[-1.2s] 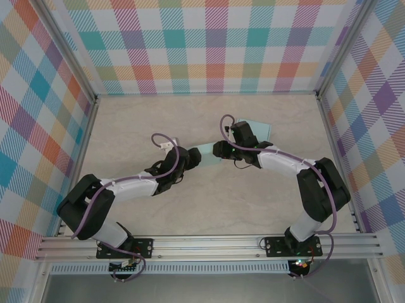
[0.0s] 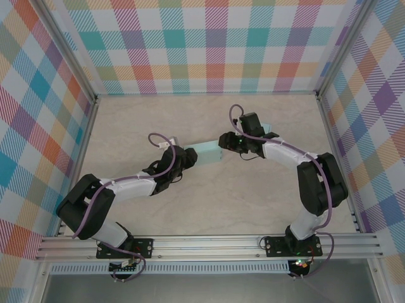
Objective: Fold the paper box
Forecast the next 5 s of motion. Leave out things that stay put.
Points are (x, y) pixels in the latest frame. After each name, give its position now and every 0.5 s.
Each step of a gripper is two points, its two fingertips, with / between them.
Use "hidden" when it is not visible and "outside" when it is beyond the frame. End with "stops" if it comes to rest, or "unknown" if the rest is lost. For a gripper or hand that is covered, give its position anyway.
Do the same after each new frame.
robot's left gripper: (184, 156)/(192, 152) (184, 156)/(190, 153) (184, 156)/(189, 153) (183, 156)/(187, 153) (180, 155)/(184, 154) (174, 159)/(184, 154) (175, 133)/(194, 134) (196, 135)/(205, 152) (200, 142)/(204, 157) (198, 144)/(200, 152) (199, 130)/(200, 138)
robot's right gripper: (220, 143)/(227, 145) (221, 144)/(225, 145) (222, 144)/(223, 145) (222, 144)/(223, 144) (222, 144)/(228, 146) (221, 131)/(236, 135) (234, 131)/(255, 133) (249, 139)/(272, 142) (251, 141)/(274, 144) stops

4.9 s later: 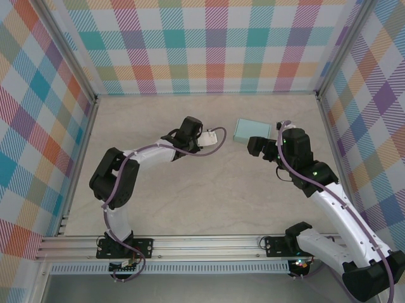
robot's left gripper: (197, 133)/(199, 141) (202, 128)/(203, 138) (200, 131)/(202, 152) (163, 128)/(183, 143) (119, 158)/(144, 155) (118, 159)/(142, 156) (127, 153)/(149, 152) (130, 150)/(151, 149) stops
robot's right gripper: (253, 140)/(275, 144) (255, 141)/(278, 146) (255, 143)/(278, 147) (260, 151)/(284, 154) (260, 155)/(283, 154) (265, 150)/(288, 149) (263, 146)/(286, 144) (262, 144)/(284, 142) (265, 146)/(287, 144) (268, 144)/(289, 143) (268, 144)/(288, 144)

